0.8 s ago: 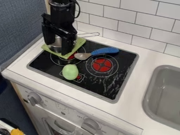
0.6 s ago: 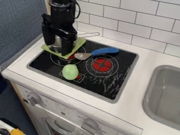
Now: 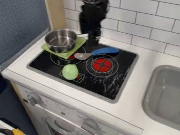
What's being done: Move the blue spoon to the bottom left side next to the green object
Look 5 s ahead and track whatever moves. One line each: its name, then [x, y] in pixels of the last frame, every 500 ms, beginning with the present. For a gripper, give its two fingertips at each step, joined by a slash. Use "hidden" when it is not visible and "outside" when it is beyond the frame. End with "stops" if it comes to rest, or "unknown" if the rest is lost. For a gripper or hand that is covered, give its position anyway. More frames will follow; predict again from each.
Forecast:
blue-handled spoon: [96, 53] [96, 53] [96, 53] [96, 53] [97, 52] [97, 47] [90, 40] [75, 40] [55, 44] [45, 50] [41, 57]
black robot gripper: [85, 34]/[93, 46] [102, 37]/[108, 49] [105, 44]/[110, 55] [102, 47]/[106, 57] [102, 49]/[105, 56] [103, 44]/[106, 51] [96, 37]/[99, 44] [83, 37]/[84, 44] [64, 43]/[65, 50] [53, 49]/[52, 57] [48, 54]/[45, 65]

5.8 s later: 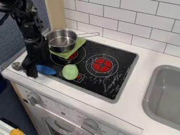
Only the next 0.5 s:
black robot gripper: [40, 64]/[33, 78] [44, 46]/[38, 58]

